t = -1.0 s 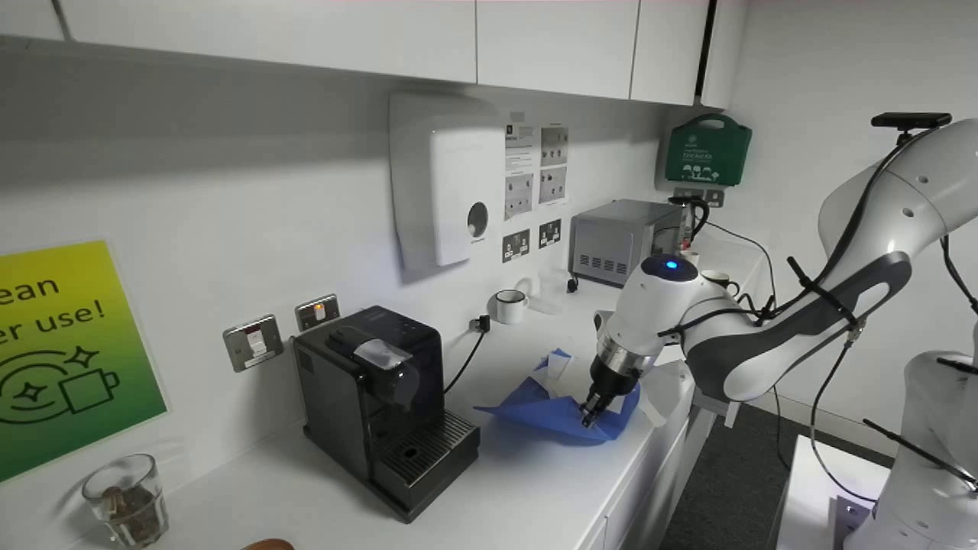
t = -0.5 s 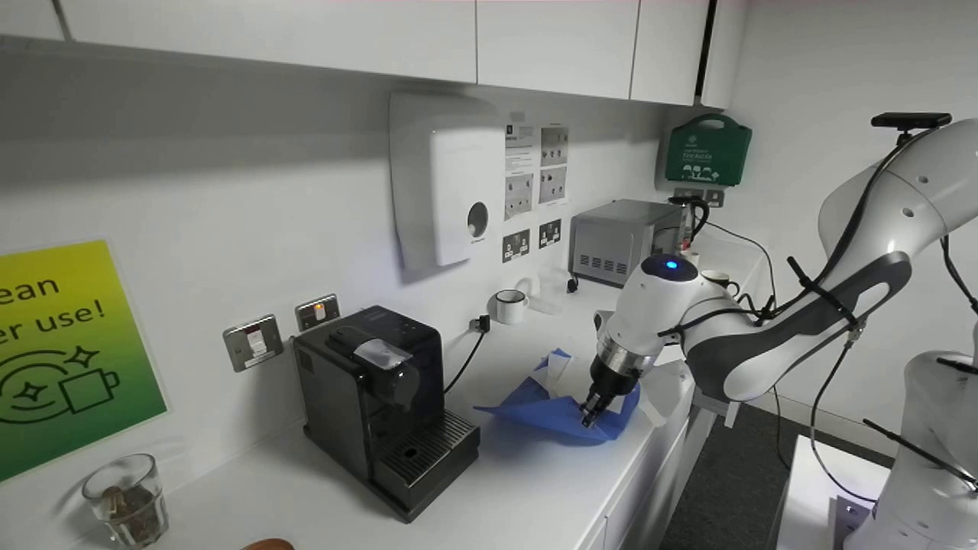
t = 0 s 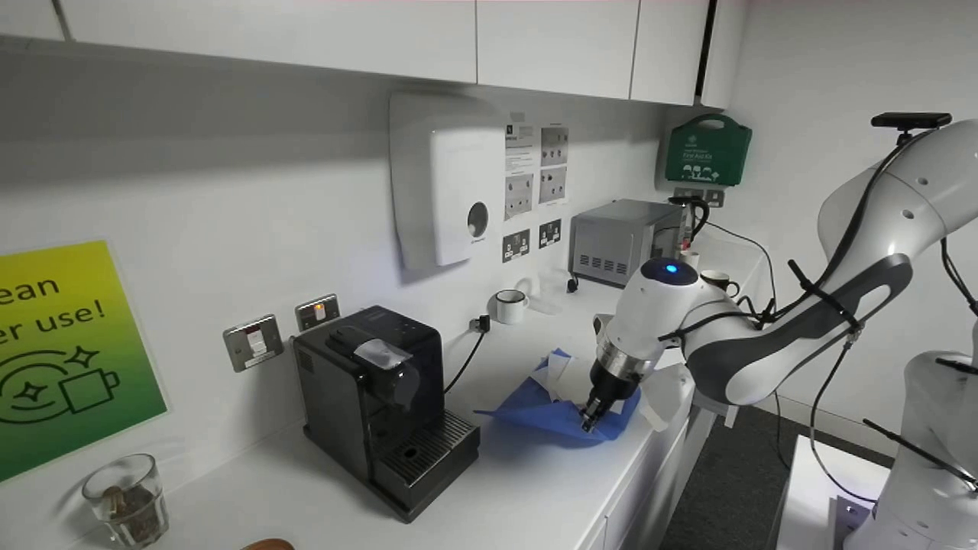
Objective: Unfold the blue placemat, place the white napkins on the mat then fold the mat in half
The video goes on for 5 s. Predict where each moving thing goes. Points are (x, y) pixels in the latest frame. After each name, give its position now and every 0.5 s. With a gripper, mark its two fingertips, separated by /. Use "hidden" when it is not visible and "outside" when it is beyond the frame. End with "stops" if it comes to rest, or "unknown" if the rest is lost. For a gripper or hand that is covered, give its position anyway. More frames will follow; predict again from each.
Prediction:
blue placemat: (562, 405) (563, 399) (564, 391) (565, 384) (570, 377) (573, 376) (574, 375) (577, 372) stops
gripper: (586, 428)/(585, 428) (583, 414)/(582, 415) (588, 397)/(588, 397) (590, 385)/(590, 385) (596, 375)/(596, 375) (604, 373)/(604, 373) (607, 369)/(606, 369) (608, 364)/(608, 364) (612, 358)/(612, 358) (613, 355)/(613, 355) (620, 358)/(608, 356)

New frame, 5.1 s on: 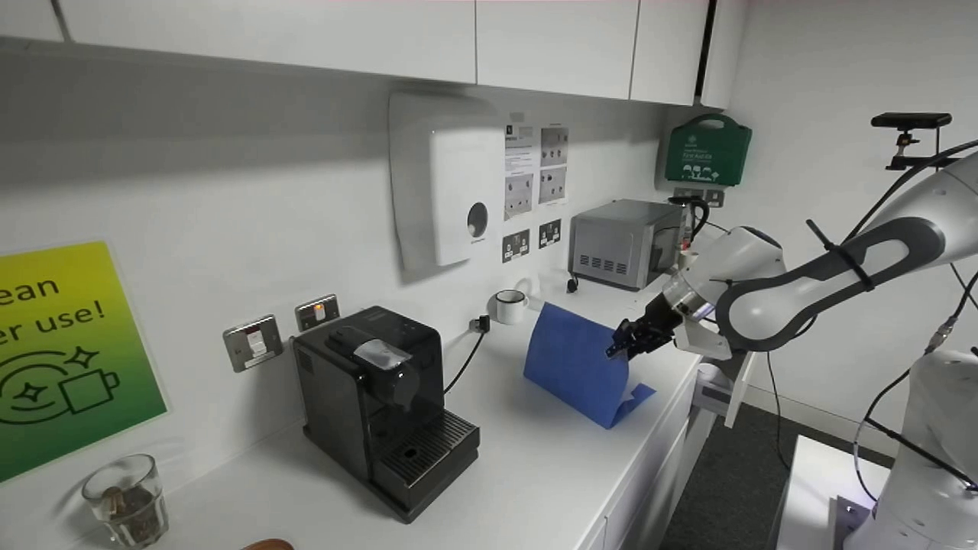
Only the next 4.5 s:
gripper: (621, 358)/(607, 356) (633, 358)/(605, 353) (640, 354)/(611, 355) (648, 355)/(617, 364) (657, 353)/(625, 366) stops

